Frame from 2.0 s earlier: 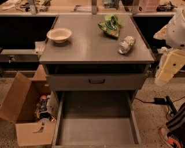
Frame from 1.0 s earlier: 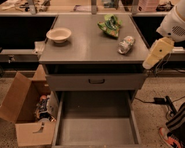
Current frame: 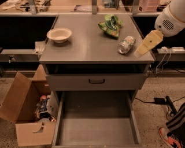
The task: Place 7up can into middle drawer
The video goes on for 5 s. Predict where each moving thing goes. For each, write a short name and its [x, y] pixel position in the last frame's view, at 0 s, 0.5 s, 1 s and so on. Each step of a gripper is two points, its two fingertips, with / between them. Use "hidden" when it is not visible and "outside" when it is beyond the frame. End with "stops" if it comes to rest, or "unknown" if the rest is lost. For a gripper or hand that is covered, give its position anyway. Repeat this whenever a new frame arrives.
7up can: [127, 45] [127, 45] [127, 45] [127, 45] [126, 45] [127, 45] [127, 45] [127, 45] [125, 45] [122, 44] [120, 42]
robot gripper with tan fingers: [136, 55]/[159, 29] [132, 50]/[159, 32] [126, 40]/[158, 38] [121, 38]/[155, 41] [121, 37]/[153, 44] [118, 35]/[150, 43] [115, 36]/[146, 43] [114, 38]/[140, 43] [115, 41]/[134, 44] [116, 41]/[129, 43] [114, 39]/[126, 40]

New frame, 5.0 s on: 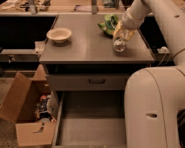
7up can: [120, 42] [122, 36] [123, 36] [124, 40] [126, 47] [127, 55] [127, 62] [127, 77] [127, 99] [126, 102] [121, 114]
robot gripper with tan fingers: [114, 39]/[126, 40] [116, 32]/[128, 34] [117, 31]/[129, 33] [118, 36]/[128, 36] [120, 45]/[129, 44] [121, 54]/[129, 51] [121, 62]/[128, 58] [122, 78]/[129, 73] [122, 100]/[129, 95] [121, 103]/[128, 98] [117, 114]/[123, 110]

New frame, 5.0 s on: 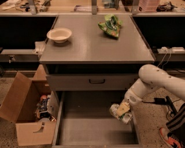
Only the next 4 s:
7up can: [121, 114] [118, 118] [114, 122] [109, 126] [104, 127] [103, 125] [102, 124] stops
robot gripper with tan fingers: [117, 114]/[123, 110] [115, 119]/[121, 114] [111, 123]/[117, 119] [106, 128]/[112, 123] [102, 129]/[107, 124] [100, 126]/[105, 122] [99, 125]/[104, 121] stops

